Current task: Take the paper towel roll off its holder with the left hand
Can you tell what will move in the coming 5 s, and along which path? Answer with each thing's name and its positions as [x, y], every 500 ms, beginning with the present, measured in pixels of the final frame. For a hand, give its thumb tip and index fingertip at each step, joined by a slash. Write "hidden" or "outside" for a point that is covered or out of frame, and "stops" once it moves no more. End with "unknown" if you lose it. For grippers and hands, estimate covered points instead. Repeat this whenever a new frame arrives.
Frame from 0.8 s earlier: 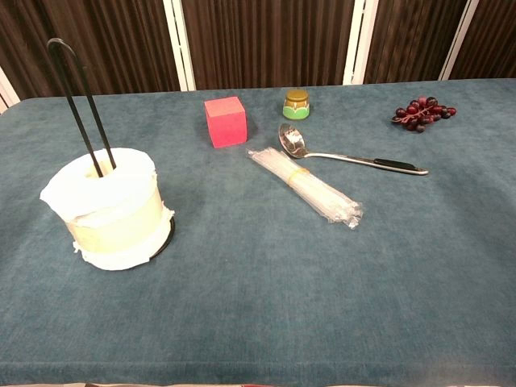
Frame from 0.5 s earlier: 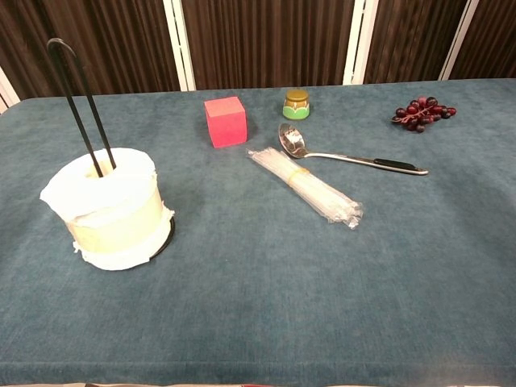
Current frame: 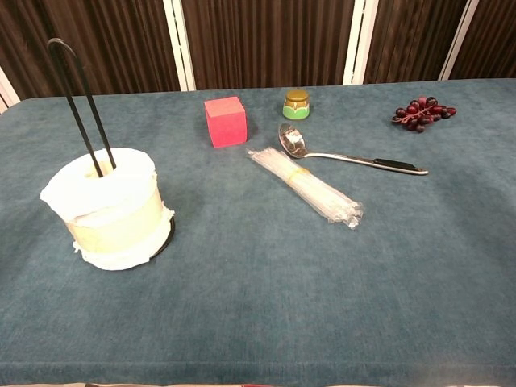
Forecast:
white paper towel roll: [110, 208] [110, 208] [129, 207] [130, 204] [93, 129] [46, 46] [6, 12] hidden hidden [2, 214] [2, 228]
black wire towel holder: [106, 169] [106, 169] [120, 169] [120, 166] [108, 164] [95, 164] [88, 164] [96, 164] stops
left robot hand: outside [67, 221]/[84, 148] [103, 225]/[112, 152] [117, 212]/[117, 150] [71, 132]/[80, 77] [23, 55]/[44, 4] outside outside outside outside outside

